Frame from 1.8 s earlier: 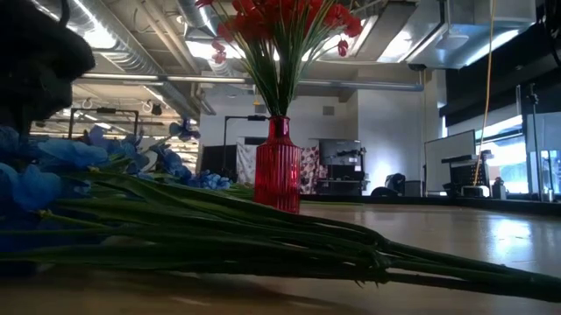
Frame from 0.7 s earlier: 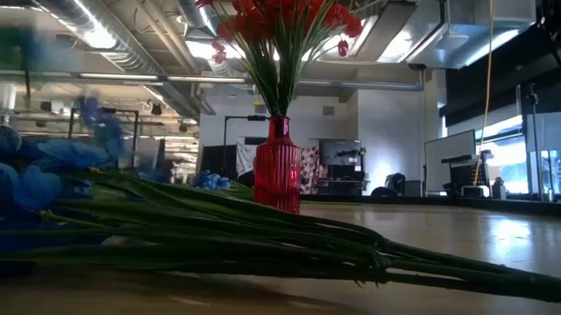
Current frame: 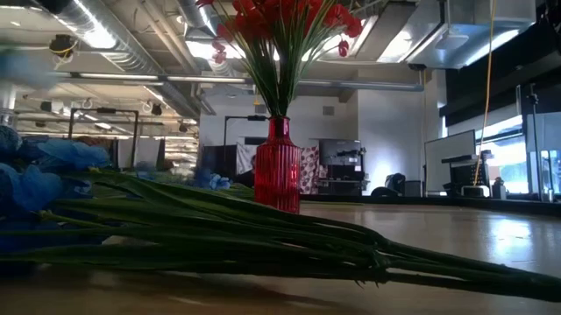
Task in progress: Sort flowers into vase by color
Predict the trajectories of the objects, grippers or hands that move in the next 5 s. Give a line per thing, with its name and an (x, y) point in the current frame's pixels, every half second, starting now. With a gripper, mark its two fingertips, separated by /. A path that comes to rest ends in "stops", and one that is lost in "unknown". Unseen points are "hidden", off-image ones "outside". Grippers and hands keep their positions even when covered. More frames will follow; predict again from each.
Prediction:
blue flower bunch: (175, 178) (168, 168) stops

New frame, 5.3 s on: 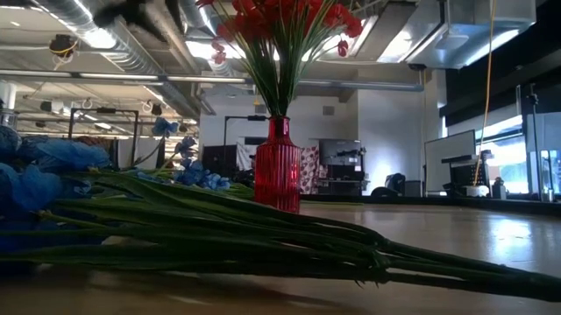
blue flower bunch: (232, 188) (232, 188) (232, 188) (231, 188) (226, 189) (220, 189) (211, 188) (202, 187) (187, 186) stops
robot's left gripper: (171, 49)/(184, 42) (202, 125)/(211, 117) (224, 177)/(232, 169) (224, 183)/(234, 176) (222, 152)/(232, 144) (251, 175)/(259, 167) (241, 201)/(248, 194) (229, 205)/(231, 203) (228, 135)/(228, 135) outside outside

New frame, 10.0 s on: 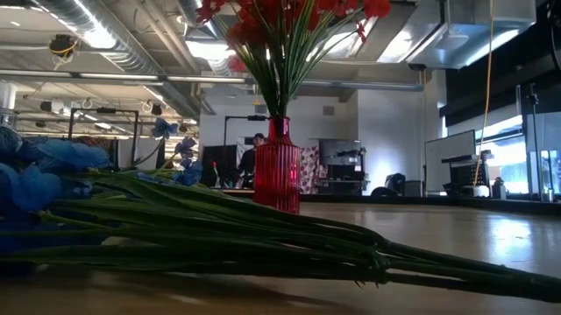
robot's left gripper: outside outside outside outside outside outside outside outside outside outside (59, 98)/(76, 87)

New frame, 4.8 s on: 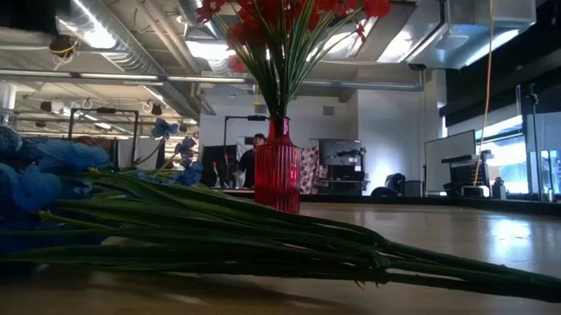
blue flower bunch: (168, 168) (168, 168) (167, 179) (163, 128) (160, 77) (152, 36) (126, 35) (100, 34) (88, 35) stops
robot's left gripper: (59, 39)/(68, 17) (71, 164)/(100, 158) (85, 222)/(112, 219) (133, 126)/(135, 124) (150, 50)/(150, 49) (162, 57)/(162, 57) (147, 27)/(147, 26) (104, 30)/(104, 29) (91, 44)/(91, 43) (97, 42)/(97, 41) (97, 46)/(97, 45)

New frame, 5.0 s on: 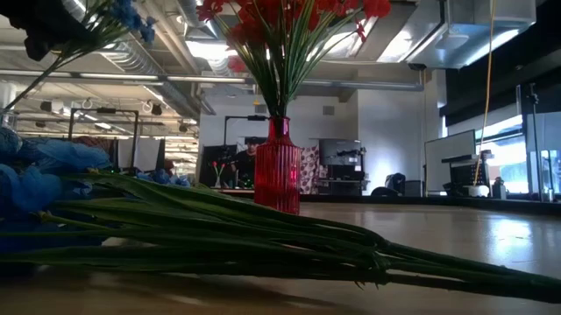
blue flower bunch: (91, 37) (97, 44) (107, 27) (109, 25) (107, 30) (110, 25) (114, 18) (112, 19) (93, 24) (66, 29) (39, 33)
clear glass vase: (3, 157) (3, 157) (17, 157) (21, 157) (22, 157) (31, 157) (47, 157) (53, 157) (42, 157) (23, 155) (4, 154)
robot's left gripper: (97, 46)/(97, 45) (99, 58)/(99, 57) (115, 43)/(115, 42) (116, 28)/(116, 27) (112, 31)/(111, 30) (114, 30)/(114, 29) (123, 28)/(123, 27) (122, 33)/(119, 26) (98, 35)/(91, 19) (67, 50)/(64, 31) (21, 44)/(19, 11)

